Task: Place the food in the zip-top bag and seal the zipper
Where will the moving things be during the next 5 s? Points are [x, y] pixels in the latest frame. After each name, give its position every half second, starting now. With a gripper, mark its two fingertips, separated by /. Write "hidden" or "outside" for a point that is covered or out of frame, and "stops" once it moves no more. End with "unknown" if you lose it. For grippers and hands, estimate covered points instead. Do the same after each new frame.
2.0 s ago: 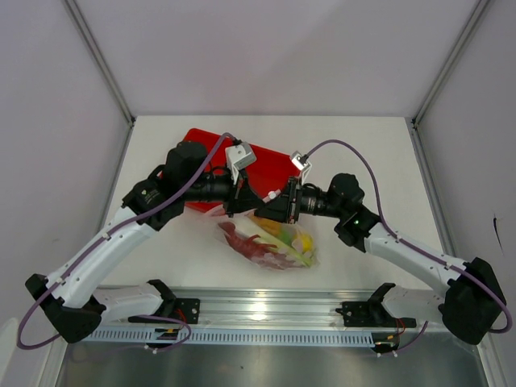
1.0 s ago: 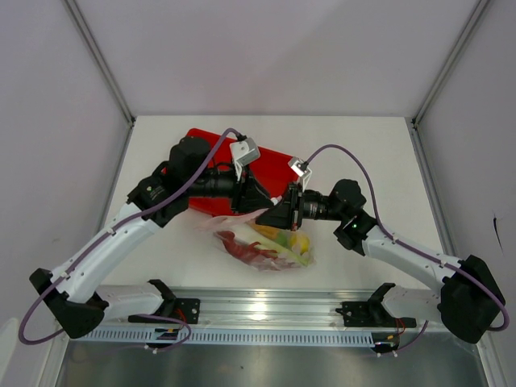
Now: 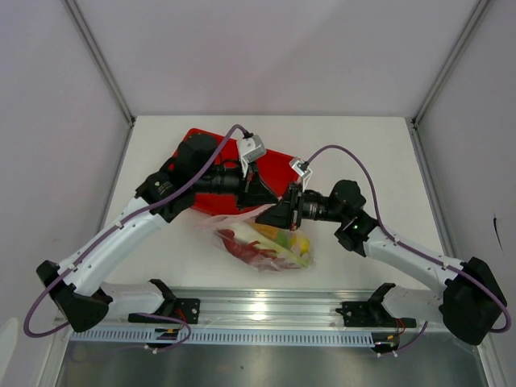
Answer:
clear zip-top bag with toy food: [261, 239] [272, 235] [284, 229] [283, 226] [280, 226] [279, 227] [278, 228] [279, 228] [280, 235] stops
robot's left gripper: [278, 200]/[278, 200] [272, 203]/[272, 203] [266, 206]/[266, 206] [250, 214]/[250, 214] [240, 223]/[240, 223] [235, 228]/[235, 228] [231, 238]/[231, 238] [248, 245]/[248, 245] [260, 251]/[260, 251] [275, 225]/[275, 225] [291, 209]/[291, 209]
robot's right gripper: [256, 218]/[256, 218] [265, 209]/[265, 209] [279, 200]/[279, 200] [288, 195]/[288, 195] [294, 194]/[294, 194] [294, 195]/[294, 195] [292, 196]/[292, 196] [278, 182]/[278, 182] [279, 177]/[283, 178] [315, 187]/[336, 181] [297, 234]/[313, 219]

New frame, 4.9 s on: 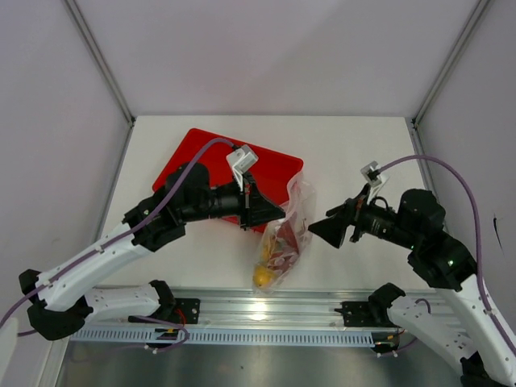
clear zip-top bag with toy food: [285, 235] [264, 238] [243, 242] [224, 243] [216, 240] [215, 239] [218, 238] [229, 233] [237, 230] [232, 235] [227, 239]
robot's left gripper: [285, 213]/[285, 213] [294, 199]/[294, 199] [288, 191]/[288, 191] [204, 197]/[216, 198] [190, 210]/[200, 207] [181, 210]/[195, 205] [179, 208]/[193, 205] [175, 206]/[194, 204] [193, 190]/[212, 198] [224, 194]/[236, 216] [245, 233]/[248, 248]
robot's right gripper: [309, 225]/[325, 212] [278, 236]/[302, 217] [274, 229]/[303, 213] [278, 241]/[304, 227] [255, 226]/[279, 216] [212, 199]/[230, 192] [204, 201]/[207, 200] [206, 204]/[206, 204] [232, 203]/[232, 203] [258, 223]/[258, 223] [261, 227]/[261, 227]

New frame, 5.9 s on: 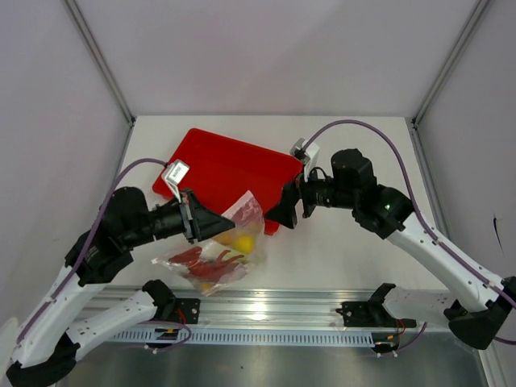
clear zip-top bag with toy food: [218, 248] [245, 239] [277, 232] [292, 227] [303, 222] [298, 225] [292, 231] [293, 231] [293, 231] [299, 234] [305, 238]
robot's left gripper: [236, 222]/[236, 222] [247, 201]/[247, 201] [293, 196]/[293, 196] [317, 198]/[317, 198] [320, 204]/[320, 204] [311, 201]/[311, 201] [311, 206]/[311, 206] [313, 206]/[313, 206] [314, 209]/[314, 209] [311, 211]/[313, 210] [258, 194]/[277, 201]
robot's right gripper: [265, 215]/[281, 195] [253, 256]/[270, 226] [271, 283]/[291, 251] [279, 265]/[307, 241] [265, 255]/[294, 235] [267, 253]/[297, 233] [272, 235]/[301, 226] [249, 240]/[284, 241] [267, 231]/[291, 235] [288, 239]/[288, 239] [298, 239]/[298, 239]

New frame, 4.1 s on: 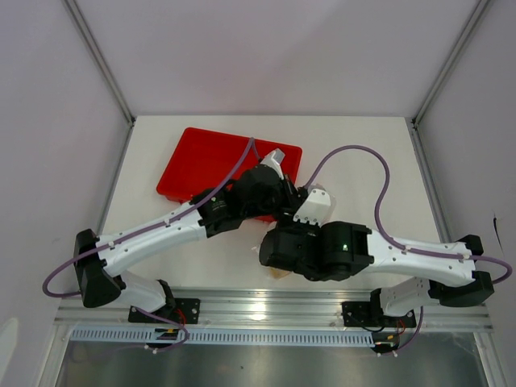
clear zip-top bag with toy food: [293, 231] [299, 234] [303, 240] [289, 259] [278, 274] [279, 278] [281, 281] [282, 285] [280, 285] [279, 269] [269, 269]
robot's left gripper: [314, 210]/[314, 210] [305, 213]/[311, 211] [241, 185]/[259, 199] [243, 203]/[254, 241] [259, 230]/[254, 274] [290, 208]/[281, 248] [291, 227]/[271, 262] [300, 232]/[282, 267] [282, 253]/[282, 253] [272, 236]/[272, 236] [265, 240]/[265, 240]
robot's right gripper: [273, 233]/[287, 236] [292, 239]/[292, 239] [297, 240]/[297, 240] [283, 255]/[283, 255] [283, 276]/[283, 276] [286, 280]/[286, 280] [291, 281]/[291, 281] [291, 284]/[291, 284] [291, 277]/[294, 268] [304, 243]/[328, 224] [288, 239]/[305, 223]

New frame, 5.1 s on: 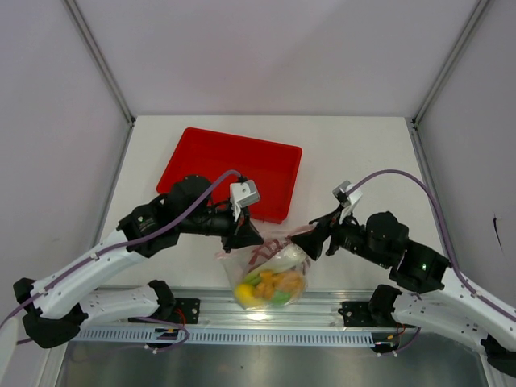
robot's left gripper: [264, 241]/[264, 241] [260, 239]/[260, 239] [259, 240]/[259, 240] [263, 212]/[266, 233] [296, 215]/[297, 233] [297, 225]/[297, 237] [299, 230]/[299, 236] [299, 231]/[299, 231] [296, 226]/[296, 226] [296, 229]/[296, 229] [294, 230]/[294, 230]
robot's right gripper: [292, 236]/[308, 223] [297, 243]/[303, 234] [302, 240]/[302, 240] [289, 240]/[289, 240] [287, 242]/[287, 242] [288, 242]/[288, 242] [288, 241]/[288, 241] [291, 234]/[291, 234] [287, 234]/[289, 232] [276, 251]/[284, 234] [271, 245]/[275, 234]

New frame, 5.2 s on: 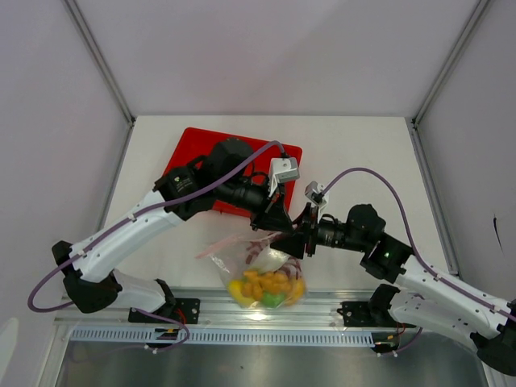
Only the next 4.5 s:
robot's left gripper: [294, 230]/[294, 230] [293, 227]/[293, 227] [291, 223]/[291, 223] [288, 224]/[288, 224] [288, 234]/[288, 234] [287, 227]/[288, 230] [283, 222]/[284, 230] [287, 221]/[289, 228] [290, 223]/[290, 223] [288, 219]/[288, 219]
robot's right gripper: [271, 243]/[273, 236] [273, 234]/[273, 234] [276, 228]/[276, 228] [281, 226]/[284, 223] [267, 241]/[269, 233] [271, 236]/[271, 236] [271, 233]/[271, 233] [271, 233]/[271, 233] [272, 229]/[272, 229] [280, 220]/[280, 220]

